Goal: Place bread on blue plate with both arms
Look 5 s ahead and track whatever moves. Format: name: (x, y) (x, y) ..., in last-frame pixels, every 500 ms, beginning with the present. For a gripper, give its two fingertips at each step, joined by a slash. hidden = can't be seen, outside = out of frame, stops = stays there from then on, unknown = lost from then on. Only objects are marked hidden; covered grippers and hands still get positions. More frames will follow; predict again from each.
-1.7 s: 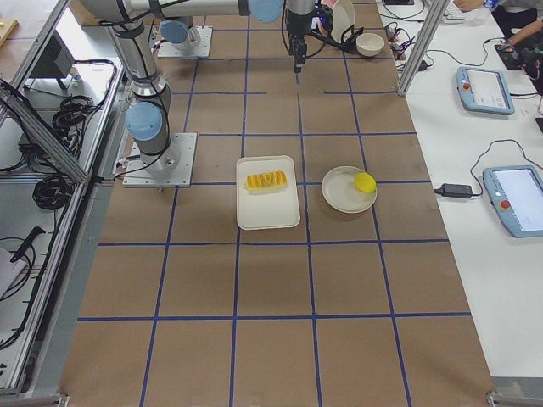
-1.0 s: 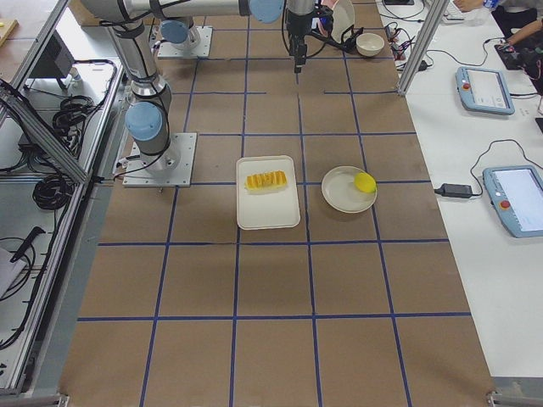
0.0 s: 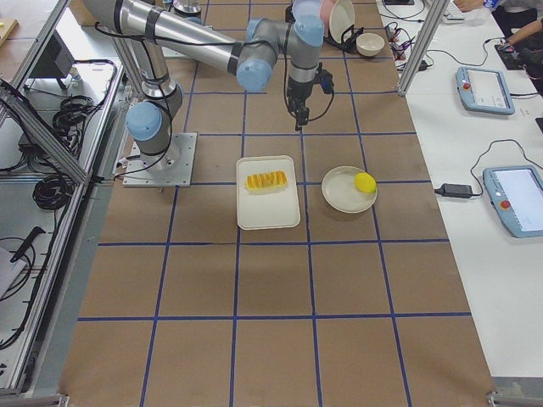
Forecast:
yellow ridged bread: (266, 180) (266, 180) (266, 180) (267, 178) (267, 177) (267, 165) (268, 130) (276, 104) (285, 79) (293, 54) (296, 59)
blue plate: (307, 12) (307, 12) (307, 12) (307, 10) (307, 7) (307, 4) (305, 1) (304, 24) (303, 48) (302, 73) (303, 81)
right gripper: (299, 131)/(299, 125) (288, 155)/(288, 148) (276, 179)/(276, 171) (275, 182)/(275, 174) (275, 179)/(275, 172) (276, 167)/(276, 161) (276, 133)/(276, 127) (284, 107)/(284, 101) (292, 83)/(292, 77) (301, 58)/(301, 52) (304, 62)/(304, 56)

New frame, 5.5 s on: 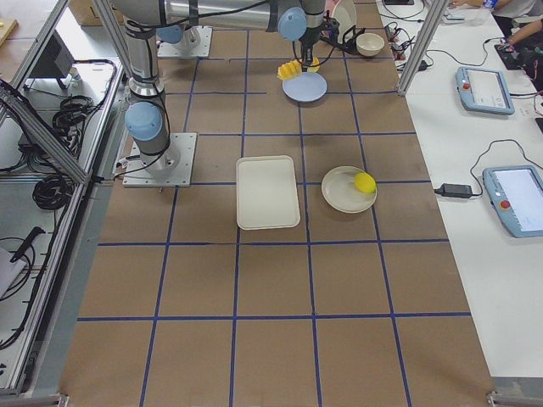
yellow ridged bread: (298, 68) (305, 75) (307, 81) (307, 83) stops
right gripper: (305, 71)/(305, 65) (312, 79)/(312, 73) (312, 84)/(312, 78) (311, 86)/(311, 79) (310, 87)/(310, 80) (318, 80)/(318, 74) (334, 68)/(334, 62) (335, 67)/(335, 61) (336, 67)/(336, 61) (331, 67)/(331, 62) (319, 69)/(319, 63)
left gripper: (306, 56)/(306, 52) (303, 50)/(303, 46) (302, 47)/(302, 43) (302, 47)/(302, 42) (301, 46)/(301, 42) outside outside outside outside outside outside

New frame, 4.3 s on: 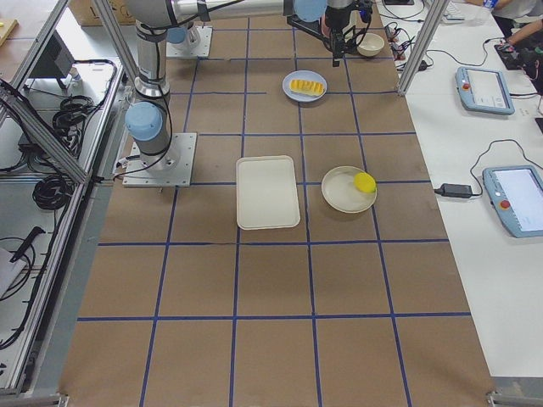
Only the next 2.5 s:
right gripper: (336, 67)/(336, 61) (324, 68)/(324, 62) (311, 69)/(311, 64) (299, 70)/(299, 65) (299, 76)/(299, 70) (300, 78)/(300, 73)

